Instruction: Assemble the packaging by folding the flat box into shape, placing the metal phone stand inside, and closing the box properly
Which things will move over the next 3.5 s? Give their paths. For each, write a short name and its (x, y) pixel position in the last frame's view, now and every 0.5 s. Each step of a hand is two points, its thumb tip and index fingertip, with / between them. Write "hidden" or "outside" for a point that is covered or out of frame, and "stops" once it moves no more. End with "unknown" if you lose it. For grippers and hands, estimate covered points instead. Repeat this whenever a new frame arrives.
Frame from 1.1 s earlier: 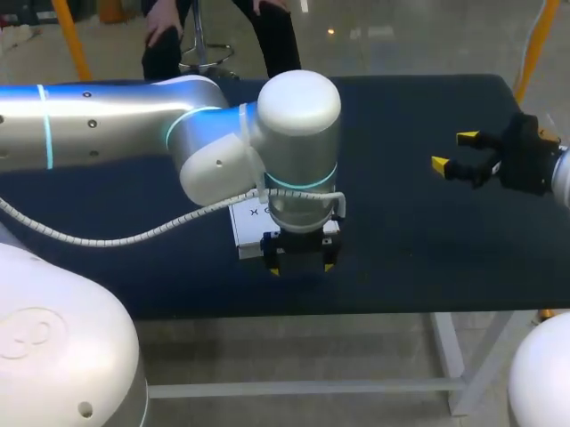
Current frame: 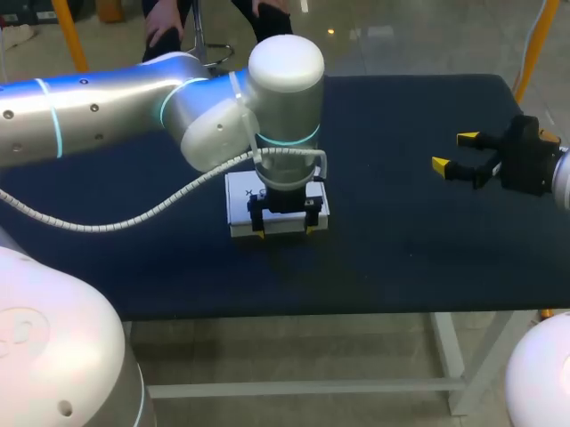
white cardboard box: (277, 203) (272, 181) (267, 158) (263, 136) (258, 117) (256, 110) stops
hand on the right: (257, 17)/(288, 13) outside outside outside outside (256, 17)/(288, 12) (253, 18)/(286, 14) (244, 14)/(274, 18)
robot's left gripper: (284, 228) (276, 205) (272, 179) (268, 155) (262, 136) (260, 130) (249, 135) (230, 148)

